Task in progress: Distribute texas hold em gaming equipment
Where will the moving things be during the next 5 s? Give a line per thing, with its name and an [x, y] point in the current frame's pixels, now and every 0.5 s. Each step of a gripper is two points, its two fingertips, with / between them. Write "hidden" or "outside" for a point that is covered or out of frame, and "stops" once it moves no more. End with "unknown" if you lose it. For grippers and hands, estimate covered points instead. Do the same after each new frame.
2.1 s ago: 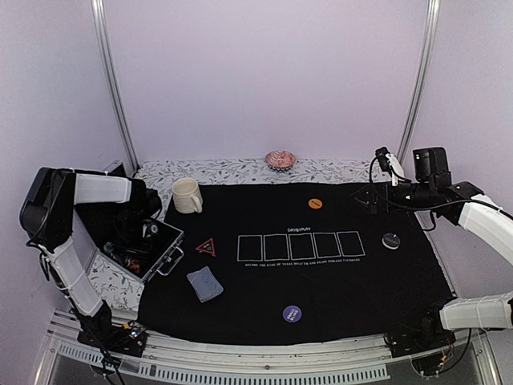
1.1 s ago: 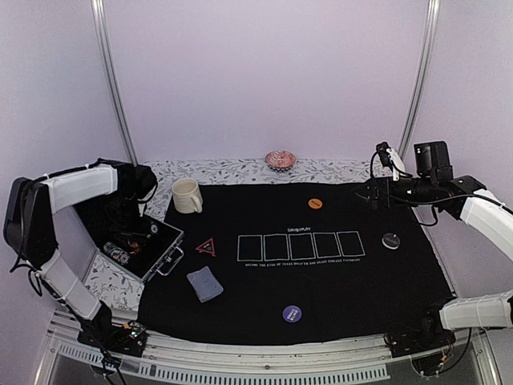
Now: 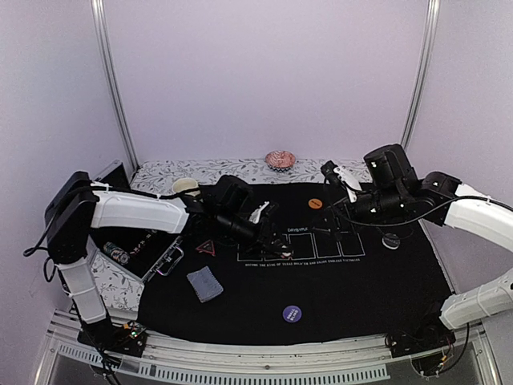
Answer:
red and black poker chip stack: [285, 251] [291, 206] [285, 211] [281, 213] hidden hidden hidden hidden hidden hidden [343, 201]
loose black and white poker chips: [286, 254] [292, 209] [285, 213] hidden hidden hidden hidden [281, 211] stops
robot's left gripper: [283, 253]/[292, 249] [293, 211]/[298, 204] [288, 217]/[292, 209] [286, 217]/[289, 208] [285, 216]/[289, 207] [285, 215]/[288, 207] [283, 214]/[287, 205] [282, 215]/[287, 201] [276, 216]/[285, 195] [270, 212]/[283, 194] [262, 206]/[281, 193]
robot's right gripper: [309, 227]/[329, 213] [306, 195]/[319, 177] [286, 201]/[291, 182] [284, 213]/[289, 199] [278, 215]/[283, 203] [278, 215]/[284, 204] [277, 213]/[281, 205] [278, 212]/[283, 205] [289, 211]/[293, 205] [309, 201]/[315, 196] [341, 206]/[348, 201]

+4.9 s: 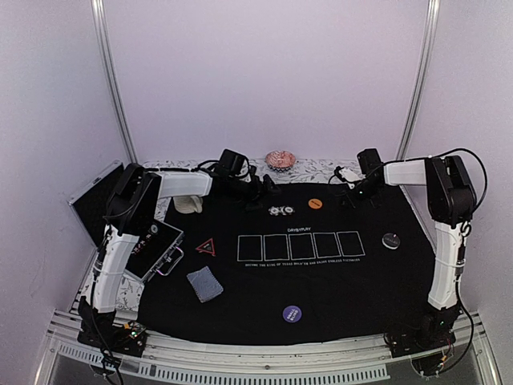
robot's left gripper: [263, 205]/[281, 192] [257, 196]/[278, 186] [255, 195]/[276, 186] [257, 152]/[282, 152] [193, 146]/[221, 157] [128, 186]/[158, 185] [133, 220]/[153, 220] [139, 221]/[157, 223] [142, 219]/[157, 221] [145, 221]/[160, 223] [143, 220]/[161, 223]
robot's right gripper: [341, 204]/[348, 200] [340, 204]/[347, 200] [334, 206]/[352, 196] [334, 167]/[354, 156] [367, 130]/[391, 123] [374, 180]/[397, 177] [372, 187]/[395, 185] [371, 187]/[394, 184] stops

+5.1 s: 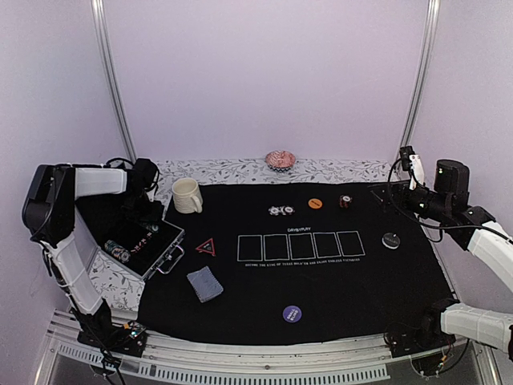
robot's left gripper: [143, 220]/[161, 223] [151, 222]/[168, 225] [146, 220]/[161, 224] [150, 221]/[162, 223] [148, 220]/[161, 223] [145, 219]/[159, 223] [145, 216]/[159, 220] [145, 218]/[159, 222] [147, 219]/[159, 222] [148, 225]/[156, 227] [144, 209]/[154, 211]
robot's right gripper: [369, 189]/[391, 185] [369, 189]/[391, 185] [369, 189]/[391, 186] [369, 190]/[390, 186] [368, 191]/[389, 187] [367, 192]/[389, 188] [366, 194]/[387, 190] [365, 195]/[386, 191] stops

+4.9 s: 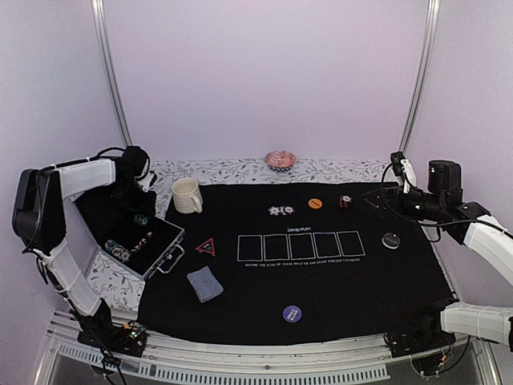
green poker chip stack: hidden [204, 202] hidden hidden hidden hidden hidden [252, 290] [251, 275] [255, 264] [256, 262]
green and white poker chip: hidden hidden hidden hidden hidden hidden hidden hidden [252, 276] [257, 269] [259, 266]
green and white poker chip: hidden hidden hidden hidden hidden hidden hidden hidden [253, 277] [258, 270] [260, 267]
robot's left gripper: [144, 211]/[154, 213] [196, 193]/[206, 199] [248, 287]/[256, 298] [250, 304]/[257, 314] [250, 304]/[258, 317] [249, 304]/[257, 317] [242, 297]/[248, 308] [256, 278]/[264, 287] [251, 273]/[259, 271] [261, 264]/[267, 258] [263, 266]/[268, 261]
robot's right gripper: [363, 197]/[382, 193] [366, 188]/[384, 186] [356, 214]/[368, 216] [336, 242]/[351, 244] [332, 244]/[349, 247] [330, 246]/[349, 248] [331, 245]/[349, 246] [331, 242]/[349, 241] [299, 248]/[312, 216] [262, 283]/[264, 246] [251, 273]/[253, 248]

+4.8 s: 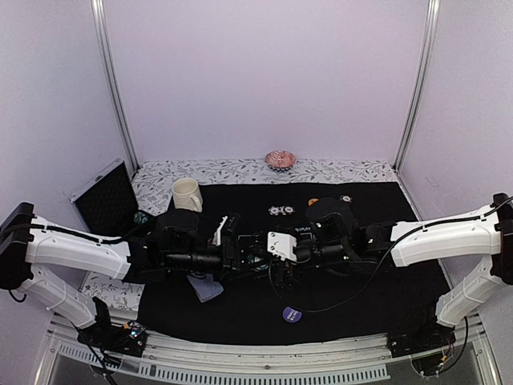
green poker chip stack: [256, 261] [255, 263] [253, 264] hidden hidden [272, 306] [290, 288] [305, 271] hidden hidden [322, 301]
green and white poker chip: [259, 266] hidden hidden hidden hidden [255, 307] [252, 306] [252, 306] hidden [258, 310] [258, 310]
green and white poker chip: [260, 267] hidden hidden hidden hidden [264, 314] [265, 314] [268, 315] [271, 317] stops
robot's left gripper: [263, 266]/[269, 260] [262, 264]/[268, 259] [262, 264]/[267, 257] [261, 298]/[267, 293] [261, 315]/[273, 307] [246, 304]/[266, 300] [239, 291]/[259, 293] [246, 301]/[258, 308] [253, 308]/[265, 317] [246, 298]/[260, 309] [239, 284]/[255, 296]
robot's right gripper: [254, 278]/[256, 246] [249, 269]/[252, 246] [250, 265]/[252, 249] [253, 299]/[256, 285] [266, 316]/[270, 303] [269, 316]/[274, 304] [279, 297]/[285, 286] [311, 285]/[320, 276] [324, 296]/[335, 291] [318, 301]/[329, 296] [312, 303]/[333, 293]

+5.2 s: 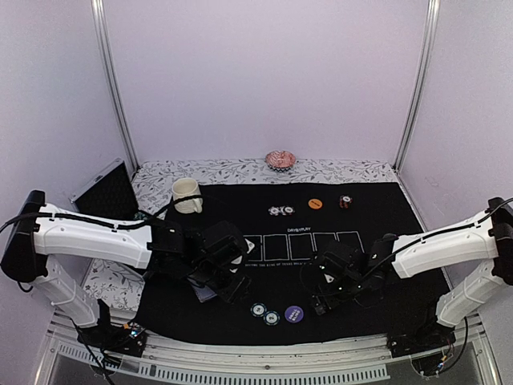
robot's left gripper: [235, 281]/[251, 293] [230, 278]/[246, 289] [222, 271]/[239, 282] [221, 270]/[238, 281] [221, 270]/[238, 281] [220, 271]/[237, 283] [220, 272]/[237, 283] [220, 271]/[237, 283] [218, 270]/[236, 281] [208, 252]/[227, 262] [174, 235]/[203, 243]
robot's right gripper: [309, 304]/[337, 291] [308, 273]/[332, 262] [305, 278]/[314, 272] [315, 291]/[324, 285] [297, 282]/[321, 266] [312, 295]/[341, 280] [313, 304]/[339, 291] [314, 302]/[330, 294] [314, 303]/[332, 293] [301, 279]/[330, 262] [325, 210]/[355, 195]

